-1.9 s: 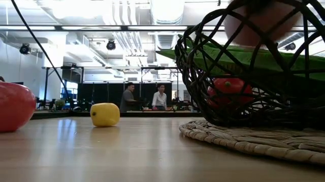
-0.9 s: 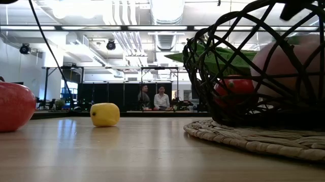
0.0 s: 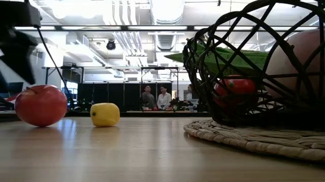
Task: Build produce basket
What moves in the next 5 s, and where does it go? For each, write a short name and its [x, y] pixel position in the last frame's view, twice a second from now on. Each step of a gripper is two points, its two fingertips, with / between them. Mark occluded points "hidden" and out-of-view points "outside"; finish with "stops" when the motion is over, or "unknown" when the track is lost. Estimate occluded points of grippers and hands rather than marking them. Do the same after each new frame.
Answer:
red apple: [41, 106] [74, 106] [86, 106] [109, 106] [131, 106] [122, 105] [105, 105] [97, 105] hidden [316, 18] hidden
yellow lemon: [105, 115] [110, 114] [121, 114] hidden hidden hidden hidden hidden [120, 115] stops
robot's left gripper: [32, 81]/[8, 89] [63, 95]/[47, 106] [79, 90]/[61, 98] [102, 95]/[85, 103] [124, 98]/[109, 105] [125, 91]/[104, 94] [100, 101]/[68, 109] [86, 95]/[43, 103] [66, 76]/[36, 77] [102, 77]/[94, 78] [124, 82]/[112, 89]
robot's right gripper: outside/[280, 12] outside/[280, 10] outside/[279, 7] outside outside/[249, 7] outside [81, 79]/[110, 69] [80, 117]/[103, 96] [125, 1]/[135, 14] outside outside

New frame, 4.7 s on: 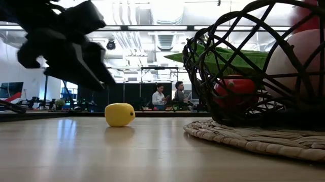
yellow lemon: [120, 115] [120, 115] [119, 114] hidden hidden hidden [245, 66] stops
corn in green husk: [255, 65] [255, 65] [255, 65] [255, 65] [253, 65] [249, 66] stops
robot's left gripper: [113, 82]/[102, 87] [126, 87]/[113, 94] [124, 113]/[112, 122] [142, 17]/[135, 8] [216, 46]/[219, 42] [217, 26]/[221, 9] outside outside outside outside outside
robot's right gripper: [323, 15]/[305, 27] outside/[298, 18] outside outside outside outside outside outside outside outside outside

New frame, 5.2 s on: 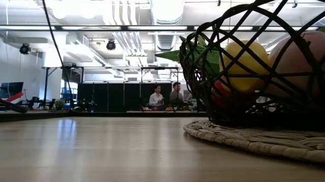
robot's left gripper: outside [226, 18]/[236, 1] outside outside [65, 2]/outside [60, 14]/[60, 14] [68, 30]/[68, 30] [79, 35]/[79, 35] stops
robot's right gripper: outside outside outside outside [255, 0]/[255, 0] [275, 7]/[275, 7] [276, 22]/[276, 22] [266, 45]/[266, 45] [255, 51]/[255, 51] [252, 55]/[252, 55] [252, 55]/[252, 55]

